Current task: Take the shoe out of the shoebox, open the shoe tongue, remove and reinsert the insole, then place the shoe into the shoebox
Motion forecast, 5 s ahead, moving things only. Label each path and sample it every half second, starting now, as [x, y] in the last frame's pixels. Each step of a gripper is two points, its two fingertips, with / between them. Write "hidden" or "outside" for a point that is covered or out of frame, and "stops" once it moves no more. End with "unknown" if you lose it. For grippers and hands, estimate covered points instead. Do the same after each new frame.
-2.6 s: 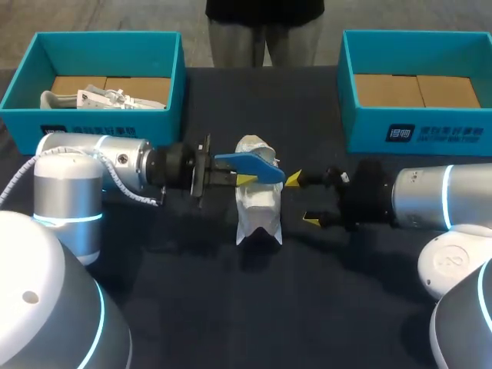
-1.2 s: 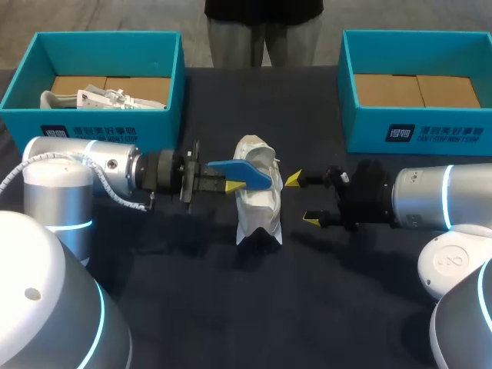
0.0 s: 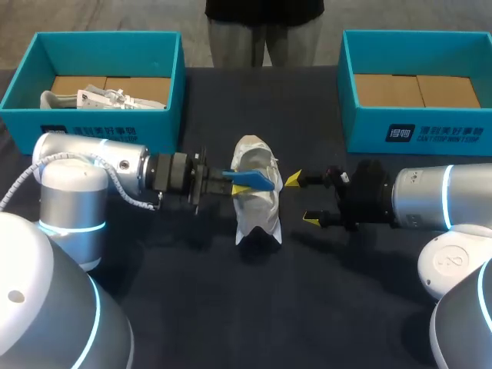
blue and black insole: [251, 181] [252, 188] [253, 194] [255, 191] [254, 187] [255, 192] [254, 188] [254, 186] [256, 186] stops
robot's left gripper: [250, 184]/[250, 186] [251, 184]/[251, 187] [254, 178]/[252, 193] [251, 188]/[250, 191] [252, 186]/[251, 189] [255, 182]/[253, 194] [251, 192]/[251, 195] [251, 191]/[251, 193] [255, 189]/[253, 195] [252, 194]/[251, 196] [255, 184]/[251, 197]

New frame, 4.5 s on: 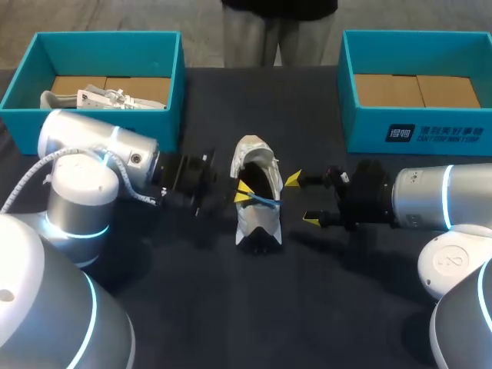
robot's left gripper: [252, 194]/[251, 196] [255, 184]/[251, 197] [255, 193]/[254, 198] [251, 195]/[250, 196] [256, 189]/[253, 201] [255, 196]/[255, 198] [253, 193]/[253, 195] [259, 190]/[256, 199] [256, 196]/[255, 198] [258, 188]/[254, 198] [257, 197]/[256, 198]

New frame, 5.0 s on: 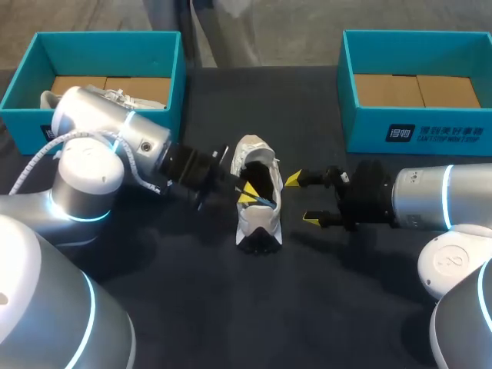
robot's left gripper: [257, 197]/[256, 198] [256, 199]/[255, 200] [261, 178]/[251, 202] [251, 173]/[245, 186] [249, 175]/[249, 175] [249, 178]/[249, 178] [248, 175]/[247, 175] [253, 178]/[252, 178] [256, 179]/[255, 179] [261, 183]/[261, 183] [259, 187]/[258, 187]
robot's right gripper: [287, 184]/[304, 214] [287, 184]/[304, 214] [287, 184]/[304, 214] [287, 184]/[304, 214] [287, 184]/[304, 214] [287, 184]/[304, 214] [287, 184]/[304, 214] [293, 182]/[311, 209] [307, 176]/[332, 198] [330, 149]/[360, 166] [350, 131]/[386, 147]

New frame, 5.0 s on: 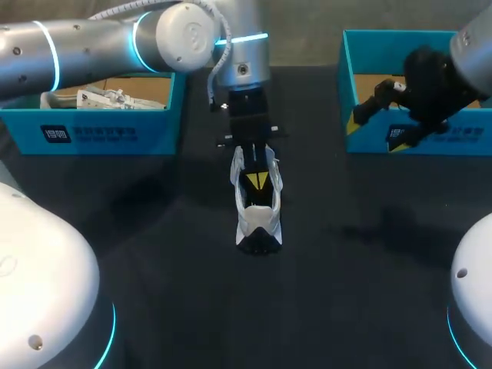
robot's left gripper: [259, 187]/[258, 187] [257, 191]/[257, 191] [256, 200]/[256, 200] [253, 212]/[253, 212] [260, 210]/[260, 210] [258, 217]/[257, 217] [260, 222]/[260, 222] [257, 202]/[256, 202] [253, 186]/[253, 186] [249, 179]/[249, 179] [262, 178]/[244, 179]

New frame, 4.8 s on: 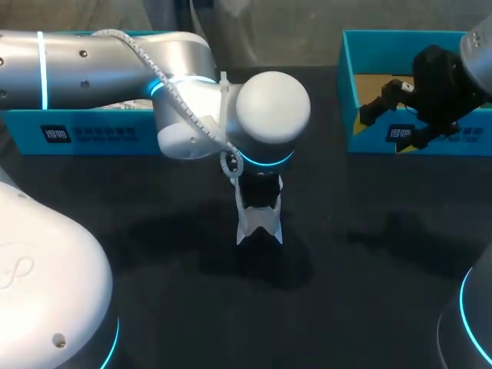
robot's left gripper: [255, 177]/[248, 178] [271, 177]/[236, 181] [273, 170]/[234, 175] [264, 148]/[225, 156] [258, 145]/[237, 149] [257, 160]/[249, 161] [260, 156]/[250, 157] [262, 167]/[250, 168] [263, 173]/[249, 174] [269, 152]/[243, 165] [271, 141]/[249, 171]

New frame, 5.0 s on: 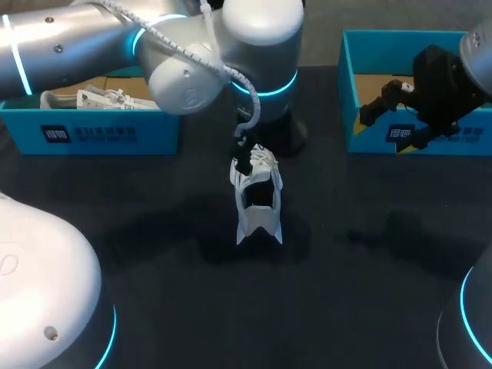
white sneaker: [258, 195] [258, 195] [258, 195] [258, 195] [258, 195] [258, 195] [259, 185] [263, 158] [268, 132] [264, 128] [256, 131]
robot's left gripper: [271, 141]/[249, 171] [267, 146]/[249, 178] [261, 168]/[258, 203] [272, 192]/[272, 229] [260, 207]/[263, 243] [254, 215]/[257, 249] [258, 230]/[259, 239] [266, 214]/[266, 219] [261, 176]/[260, 181] [258, 170]/[257, 176] [251, 172]/[250, 178]

